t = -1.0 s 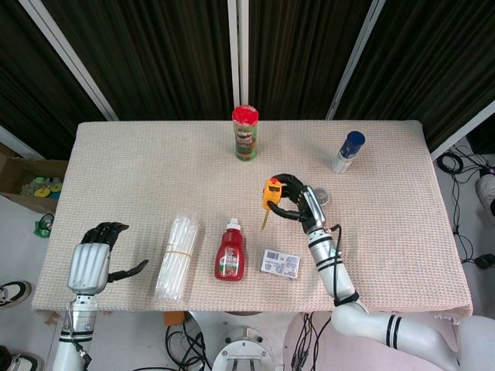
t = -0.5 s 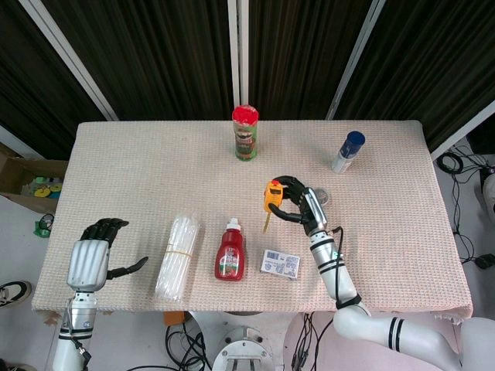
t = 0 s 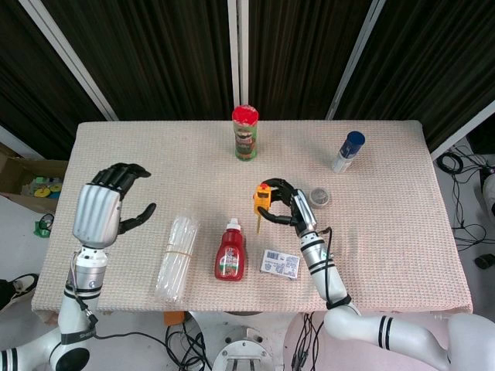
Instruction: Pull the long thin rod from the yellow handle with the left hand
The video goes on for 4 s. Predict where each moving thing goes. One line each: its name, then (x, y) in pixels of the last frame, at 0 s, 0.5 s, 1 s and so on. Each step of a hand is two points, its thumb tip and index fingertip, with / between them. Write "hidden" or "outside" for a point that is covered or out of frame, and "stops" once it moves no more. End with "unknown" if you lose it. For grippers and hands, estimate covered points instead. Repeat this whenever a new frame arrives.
yellow tape measure: (262, 199) (251, 202) (239, 200) (232, 202) (231, 201) (232, 201) (232, 201) (236, 203) (245, 206)
left robot hand: (155, 205)/(151, 175) (208, 205)/(212, 185) (230, 208)/(234, 190) (235, 205)/(238, 190) (232, 197)/(233, 188) (229, 192)/(229, 187) (228, 189)/(227, 185) (216, 178)/(214, 175) (189, 157)/(186, 154)
right robot hand: (259, 209)/(263, 183) (248, 213)/(252, 187) (236, 211)/(240, 185) (230, 212)/(234, 184) (229, 211)/(233, 185) (228, 211)/(233, 185) (230, 212)/(233, 185) (234, 214)/(237, 188) (243, 217)/(246, 192)

